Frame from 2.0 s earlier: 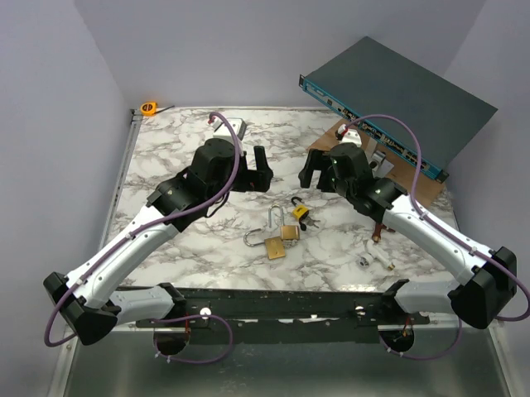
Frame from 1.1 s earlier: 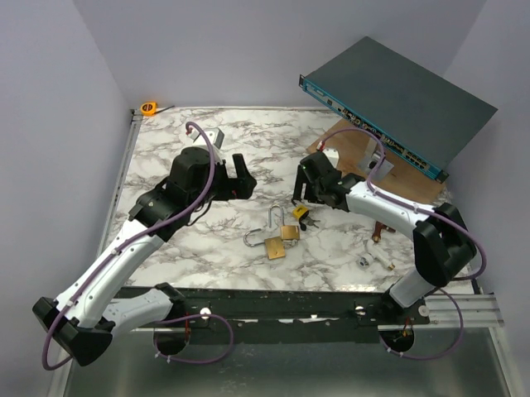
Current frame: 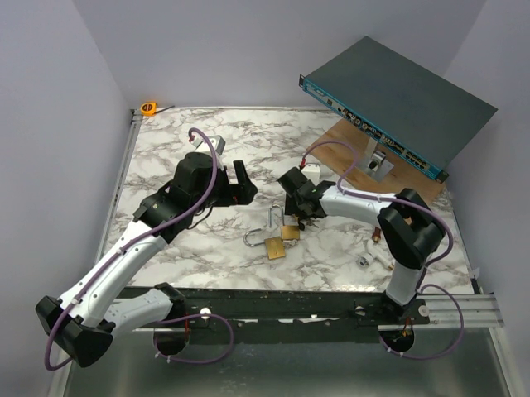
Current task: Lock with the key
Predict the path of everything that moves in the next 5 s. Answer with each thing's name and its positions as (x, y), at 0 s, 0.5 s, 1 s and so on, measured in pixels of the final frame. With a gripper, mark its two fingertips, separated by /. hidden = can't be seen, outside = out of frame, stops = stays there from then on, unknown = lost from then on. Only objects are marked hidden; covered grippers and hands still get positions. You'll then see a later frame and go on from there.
yellow padlock with keys: (300, 210) (299, 208) (290, 187) (285, 182) (282, 188) (280, 193) (282, 194) (286, 198) (288, 198) (290, 196) (292, 191)
robot's left gripper: (228, 190)/(256, 189) (228, 193)/(256, 192) (246, 188)/(265, 187) (248, 164)/(263, 182) (257, 167)/(265, 194) (270, 178)/(273, 195) (272, 181)/(274, 194) (274, 190)/(275, 198) (277, 201)/(278, 209) (283, 199)/(285, 206) (278, 197)/(281, 204)
robot's right gripper: (292, 210)/(310, 212) (297, 209)/(313, 210) (287, 186)/(303, 182) (272, 188)/(283, 179) (275, 200)/(282, 188) (279, 204)/(285, 191) (282, 205)/(288, 192) (285, 207)/(292, 194) (288, 205)/(296, 192) (289, 202)/(298, 189) (289, 197)/(299, 184)

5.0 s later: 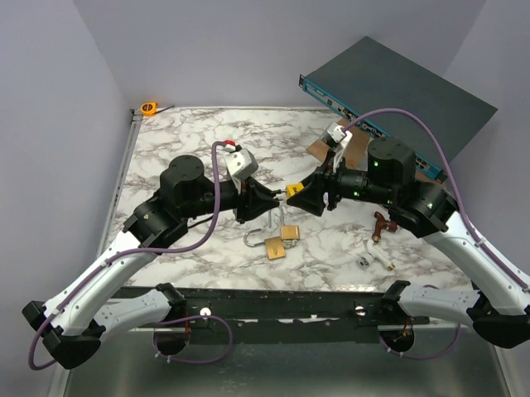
yellow padlock with keys: (292, 191) (293, 187) (293, 186) (278, 174) (275, 180) (276, 179) (279, 178) (278, 181) stops
robot's left gripper: (278, 197)/(280, 203) (276, 194)/(279, 199) (281, 192)/(281, 193) (261, 182)/(261, 183) (256, 183)/(256, 184) (256, 182)/(256, 183) (261, 179)/(261, 179) (262, 179)/(262, 180) (259, 180)/(260, 187) (257, 189)/(257, 189) (261, 189)/(261, 189)
robot's right gripper: (289, 197)/(299, 184) (289, 194)/(299, 181) (290, 193)/(300, 180) (278, 181)/(295, 163) (282, 188)/(283, 162) (284, 191)/(282, 169) (283, 186)/(281, 171) (282, 184)/(280, 173) (281, 187)/(280, 177) stops

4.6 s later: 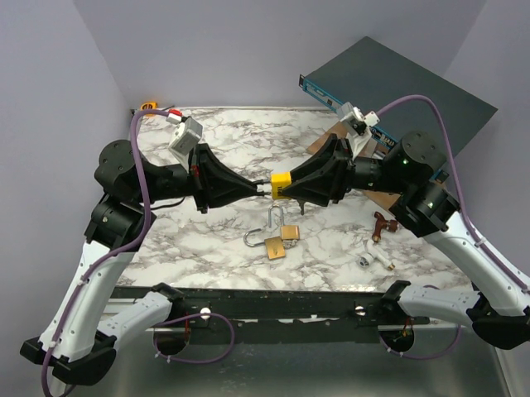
yellow padlock with keys: (279, 185) (280, 184) (280, 184) (278, 181) (272, 174) (268, 169) (269, 167) (271, 165) (274, 160) (277, 156) (272, 160)
robot's left gripper: (258, 190)/(258, 190) (261, 189)/(261, 189) (262, 188)/(262, 189) (261, 186)/(261, 186) (263, 180)/(263, 181) (261, 176)/(262, 176) (264, 174)/(264, 174) (264, 175)/(264, 175) (268, 168)/(268, 168) (274, 159)/(274, 159) (264, 164)/(264, 164)
robot's right gripper: (282, 188)/(282, 178) (282, 187)/(281, 177) (281, 186)/(280, 176) (278, 184)/(277, 175) (270, 177)/(270, 168) (265, 171)/(267, 161) (267, 169)/(268, 159) (266, 170)/(267, 159) (266, 165)/(267, 153) (268, 157)/(271, 146) (265, 164)/(270, 154)

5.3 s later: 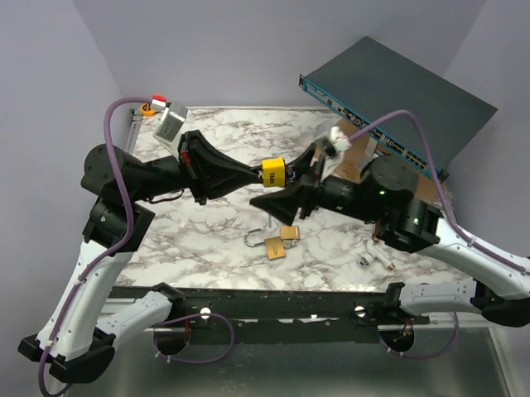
yellow padlock with keys: (272, 172) (253, 191) (251, 209) (250, 219) (251, 220) (252, 219) (252, 213) (252, 165) (241, 162) (247, 154) (245, 166)
robot's left gripper: (258, 173)/(258, 173) (240, 190)/(240, 191) (239, 211)/(239, 211) (237, 218)/(237, 219) (238, 216)/(238, 217) (238, 216)/(238, 216) (238, 213)/(238, 213) (242, 165)/(242, 165) (234, 161)/(235, 161) (242, 150)/(243, 150) (235, 168)/(249, 156)
robot's right gripper: (251, 198)/(260, 177) (275, 210)/(284, 184) (268, 219)/(270, 201) (270, 230)/(270, 211) (263, 228)/(263, 220) (267, 225)/(267, 218) (279, 223)/(280, 216) (263, 186)/(267, 181) (265, 171)/(269, 170) (260, 155)/(264, 154) (260, 157)/(264, 157)

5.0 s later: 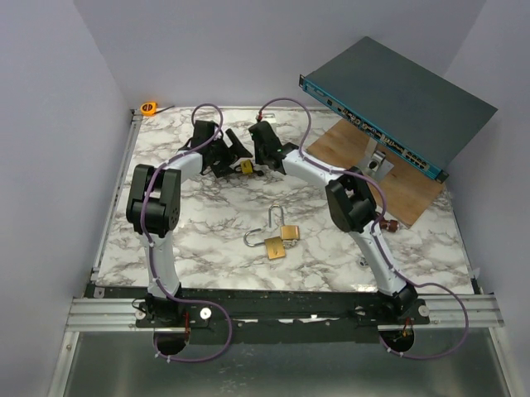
long-shackle brass padlock: (286, 227) (286, 227) (286, 227) (286, 227) (286, 227) (286, 226) (291, 227) (293, 226) (293, 224) (294, 225) (290, 213)
robot's left gripper: (234, 169)/(250, 155) (225, 165)/(244, 151) (216, 159)/(237, 146) (222, 182)/(245, 172) (227, 201)/(250, 193) (228, 202)/(250, 195) (246, 195)/(262, 193) (274, 197)/(283, 199) (282, 211)/(287, 213) (287, 207)/(288, 207) (291, 210)/(291, 210)
robot's right gripper: (260, 157)/(264, 157) (259, 164)/(264, 163) (252, 159)/(270, 157) (282, 181)/(298, 181) (284, 214)/(295, 212) (280, 218)/(284, 217) (288, 218)/(288, 218) (291, 215)/(292, 215) (292, 213)/(293, 213) (294, 214)/(294, 214) (292, 212)/(303, 209)

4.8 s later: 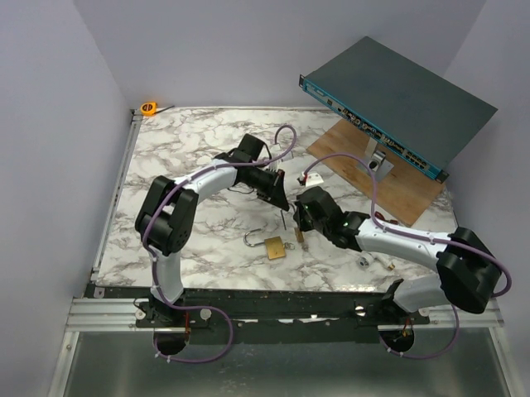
long-shackle brass padlock: (295, 226) (285, 198) (275, 170) (270, 159) (271, 162) (272, 165) (279, 176) (287, 200) (290, 215) (292, 219) (292, 223)
robot's left gripper: (289, 209)/(289, 209) (287, 196)/(288, 197) (268, 149)/(269, 149) (251, 145)/(251, 145) (250, 141)/(250, 142) (245, 142)/(245, 143) (249, 146)/(250, 147) (252, 183)/(255, 196) (259, 204)/(260, 212) (260, 215)/(261, 217) (262, 220)/(262, 221)
robot's right gripper: (296, 215)/(296, 215) (289, 184)/(312, 177) (283, 177)/(302, 158) (273, 183)/(281, 153) (268, 191)/(266, 163) (274, 187)/(269, 171) (271, 182)/(270, 177) (287, 208)/(286, 203) (295, 224)/(295, 219) (294, 227)/(294, 222) (295, 230)/(294, 225)

